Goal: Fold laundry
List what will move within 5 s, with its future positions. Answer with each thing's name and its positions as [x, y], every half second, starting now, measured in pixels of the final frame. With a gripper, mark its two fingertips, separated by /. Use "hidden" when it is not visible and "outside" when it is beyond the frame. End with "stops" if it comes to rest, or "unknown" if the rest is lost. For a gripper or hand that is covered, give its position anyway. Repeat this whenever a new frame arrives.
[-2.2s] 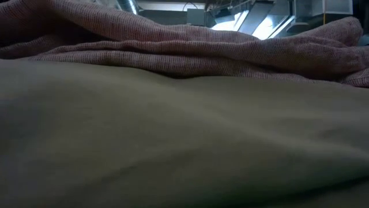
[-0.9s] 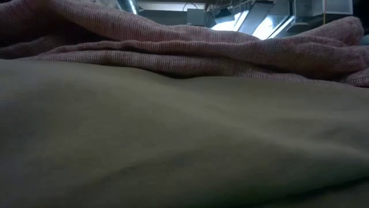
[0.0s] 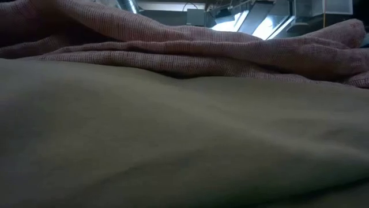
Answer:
pink woven cloth: [185, 47] [184, 46] [184, 47] [196, 43] [198, 39] [194, 38] [191, 37] [188, 37] stops

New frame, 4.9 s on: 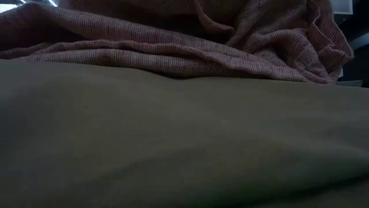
pink woven cloth: [187, 37] [187, 37] [186, 37] [186, 38] [187, 39] [190, 40] [193, 40] [193, 40] [193, 40] [193, 48] [193, 69]

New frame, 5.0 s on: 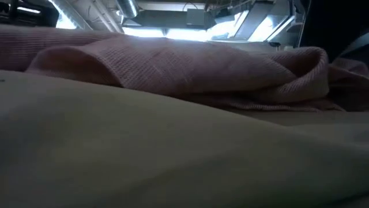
pink woven cloth: [193, 69] [190, 64] [193, 48] [193, 45] [193, 45] [193, 44] [192, 43] [192, 42] [192, 45] stops
right gripper: [304, 72]/[318, 74] [313, 75]/[329, 77] outside outside outside outside outside outside outside outside outside

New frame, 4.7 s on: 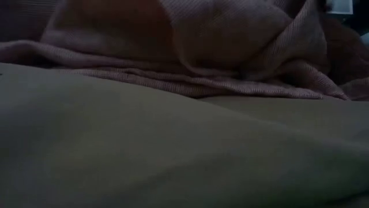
pink woven cloth: [193, 46] [193, 44] [193, 44] [189, 72] [183, 76] [184, 65] [194, 56] [196, 55] [196, 55] [196, 54] [195, 48]
right gripper: outside outside outside [303, 99]/[323, 102] [307, 110]/[330, 113] outside outside outside outside outside outside

